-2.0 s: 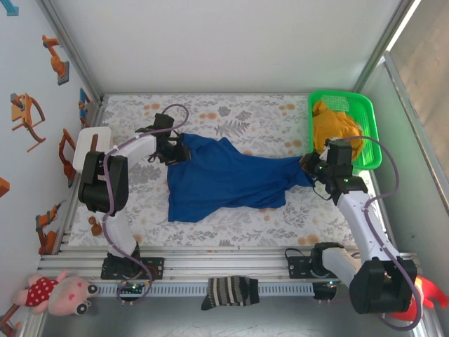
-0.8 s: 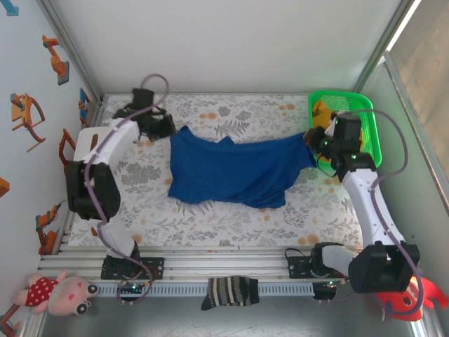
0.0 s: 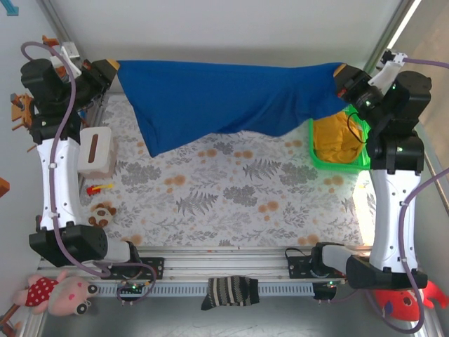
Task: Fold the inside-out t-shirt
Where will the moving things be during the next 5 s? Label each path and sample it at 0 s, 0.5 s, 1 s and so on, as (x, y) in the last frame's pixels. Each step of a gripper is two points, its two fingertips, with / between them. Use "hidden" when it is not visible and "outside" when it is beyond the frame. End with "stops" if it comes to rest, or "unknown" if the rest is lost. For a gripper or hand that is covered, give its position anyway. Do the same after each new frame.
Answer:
blue t-shirt: (221, 99) (236, 146) (242, 165) (247, 177) (252, 189) stops
robot's left gripper: (117, 65)/(117, 65) (137, 96)/(137, 96) (190, 159)/(190, 159) (195, 164)/(206, 161) (187, 170)/(200, 169) (197, 174)/(211, 176) (217, 178)/(230, 181) (213, 174)/(227, 177) (205, 173)/(218, 178) (213, 183)/(213, 183) (239, 155)/(239, 155)
robot's right gripper: (339, 68)/(339, 68) (336, 77)/(336, 77) (301, 147)/(302, 147) (301, 151)/(301, 151) (301, 151)/(301, 151) (301, 151)/(301, 151) (300, 152)/(300, 152) (300, 152)/(300, 152) (300, 152)/(300, 152) (300, 152)/(300, 152) (302, 146)/(302, 146)

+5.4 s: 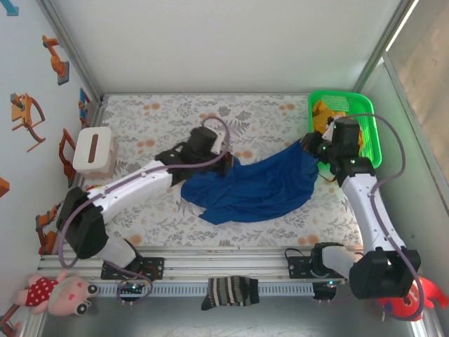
blue t-shirt: (256, 187) (249, 166) (242, 144) (235, 122) (232, 135) (228, 147) (226, 157) (227, 157) stops
robot's left gripper: (231, 159)/(231, 159) (102, 43)/(102, 43) (95, 47)/(95, 47) (100, 62)/(100, 62) (151, 111)/(151, 111) (147, 124)/(153, 116) (161, 180)/(169, 172) (157, 179)/(165, 172) (164, 177)/(164, 177) (154, 138)/(154, 138) (147, 146)/(152, 142)
robot's right gripper: (303, 139)/(304, 139) (352, 45)/(352, 45) (358, 43)/(358, 43) (361, 45)/(361, 45) (293, 84)/(294, 85) (280, 102)/(287, 106) (264, 181)/(271, 183) (267, 182)/(276, 185) (273, 188)/(273, 188) (296, 171)/(296, 171) (297, 173)/(297, 173)

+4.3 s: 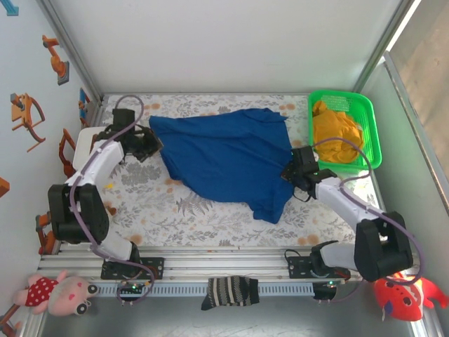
robot's left gripper: (160, 147)/(160, 147) (145, 139)/(147, 138) (157, 181)/(165, 175) (153, 178)/(162, 172) (153, 150)/(153, 150) (155, 138)/(161, 134) (156, 174)/(166, 167) (155, 169)/(164, 163) (152, 167)/(160, 160) (158, 164)/(158, 164) (154, 149)/(154, 149)
robot's right gripper: (289, 173)/(289, 173) (299, 171)/(299, 171) (295, 173)/(295, 173) (294, 171)/(294, 171) (301, 166)/(301, 166) (288, 140)/(294, 143) (287, 167)/(296, 172) (279, 189)/(288, 193) (277, 194)/(288, 200) (275, 195)/(285, 201) (283, 174)/(283, 174)

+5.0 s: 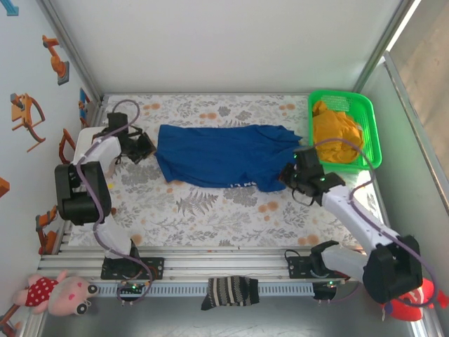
blue t-shirt: (229, 156) (226, 116) (223, 87) (215, 100) (216, 41) (226, 114) (230, 136) (231, 148) (230, 152) stops
robot's left gripper: (154, 151)/(154, 151) (104, 51)/(104, 51) (69, 28)/(69, 28) (109, 60)/(109, 60) (99, 9)/(99, 9) (141, 131)/(141, 131) (145, 174)/(145, 174) (140, 180)/(140, 180) (136, 183)/(136, 183) stops
robot's right gripper: (282, 175)/(282, 176) (341, 60)/(341, 60) (379, 44)/(379, 44) (321, 45)/(321, 45) (342, 9)/(342, 9) (298, 148)/(298, 148) (300, 191)/(300, 191) (301, 206)/(301, 206) (296, 218)/(296, 219) (287, 212)/(294, 219) (294, 174)/(304, 180)

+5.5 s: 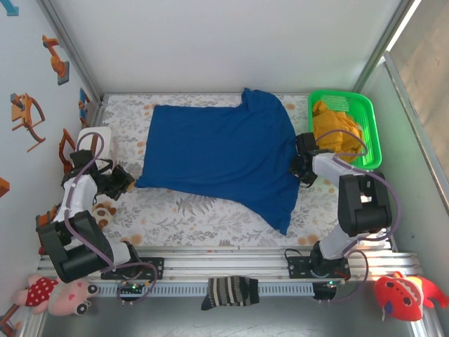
blue t-shirt: (227, 154) (228, 156) (229, 157) (228, 156) (226, 152) (224, 147) (224, 143) (226, 142) stops
robot's left gripper: (133, 182)/(133, 182) (133, 182)/(133, 182) (133, 181)/(133, 181) (133, 181)/(133, 181) (133, 181)/(133, 181) (129, 171)/(129, 171) (130, 168)/(130, 168) (140, 149)/(140, 149) (138, 142)/(143, 134) (140, 165)/(146, 156) (146, 172)/(153, 163)
robot's right gripper: (295, 172)/(302, 177) (305, 182)/(305, 182) (294, 186)/(302, 191) (285, 215)/(295, 220) (280, 232)/(280, 232) (277, 190)/(277, 190) (282, 173)/(283, 173) (276, 144)/(276, 144) (281, 128)/(290, 135) (289, 168)/(299, 175) (288, 166)/(297, 173)

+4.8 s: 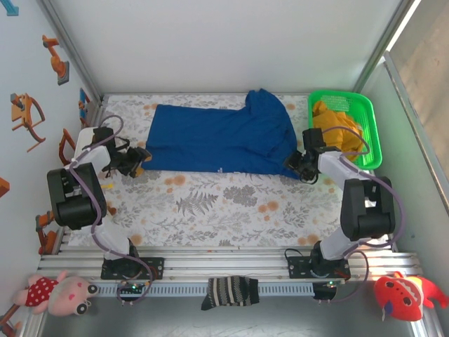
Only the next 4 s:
blue t-shirt: (227, 139) (227, 139) (229, 151) (230, 160) stops
robot's left gripper: (143, 169)/(150, 159) (150, 171)/(151, 169) (146, 174)/(146, 174) (140, 190)/(145, 181) (128, 175)/(139, 162) (129, 175)/(140, 162) (130, 174)/(141, 162) (134, 175)/(144, 163) (140, 175)/(150, 164)
robot's right gripper: (288, 166)/(298, 173) (293, 168)/(293, 168) (300, 182)/(300, 182) (299, 192)/(305, 195) (271, 177)/(279, 181) (265, 177)/(273, 181) (268, 175)/(268, 175) (257, 149)/(257, 150) (257, 139)/(265, 142)

